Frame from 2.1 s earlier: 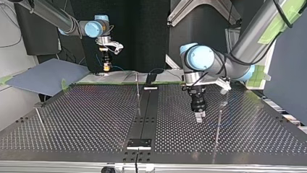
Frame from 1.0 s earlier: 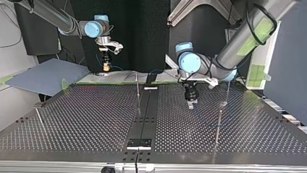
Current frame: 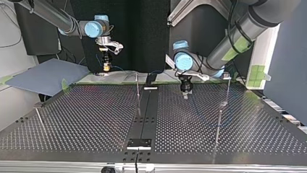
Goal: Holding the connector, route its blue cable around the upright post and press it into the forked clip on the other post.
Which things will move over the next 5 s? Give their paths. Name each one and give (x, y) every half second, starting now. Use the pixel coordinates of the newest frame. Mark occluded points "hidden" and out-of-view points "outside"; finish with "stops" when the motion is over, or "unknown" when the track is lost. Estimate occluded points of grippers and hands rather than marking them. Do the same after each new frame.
robot's left gripper: (188, 95) (189, 96) (187, 92) (186, 90) (185, 85) (182, 81) (177, 80) (174, 75) (163, 74) (155, 74) (148, 73)

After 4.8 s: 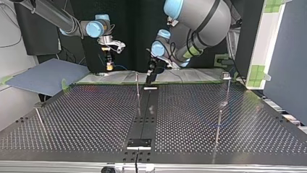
robot's left gripper: (149, 72) (150, 73) (153, 74) (157, 75) (153, 74) (149, 74) (148, 75) (149, 73) (148, 70) (147, 73) (153, 76)

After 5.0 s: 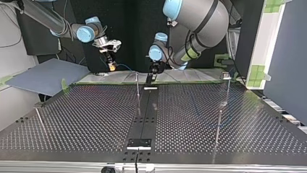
robot's left gripper: (153, 76) (153, 77) (155, 78) (153, 78) (154, 77) (154, 76) (150, 74) (149, 73) (149, 73) (147, 68) (147, 69)
robot's right gripper: (113, 67) (116, 63) (113, 66) (113, 67) (113, 67) (109, 68) (105, 69) (106, 69) (106, 69) (105, 68) (105, 65)

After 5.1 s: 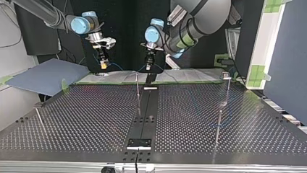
blue cable with connector: (181, 85) (182, 85) (181, 86) (181, 86) (182, 87) (182, 89) (182, 90) (182, 91) (182, 91) (183, 88) (183, 87)
robot's left gripper: (148, 69) (151, 71) (150, 73) (150, 72) (150, 76) (149, 77) (150, 83) (150, 84) (151, 84) (151, 84) (150, 80)
robot's right gripper: (105, 65) (104, 66) (102, 67) (102, 67) (101, 68) (101, 68) (100, 70) (99, 71) stops

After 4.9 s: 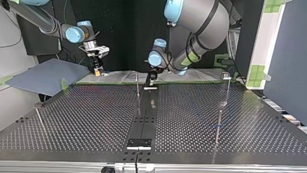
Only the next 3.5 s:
robot's left gripper: (151, 81) (148, 76) (144, 70) (144, 71) (142, 68) (142, 67) (142, 67) (145, 64)

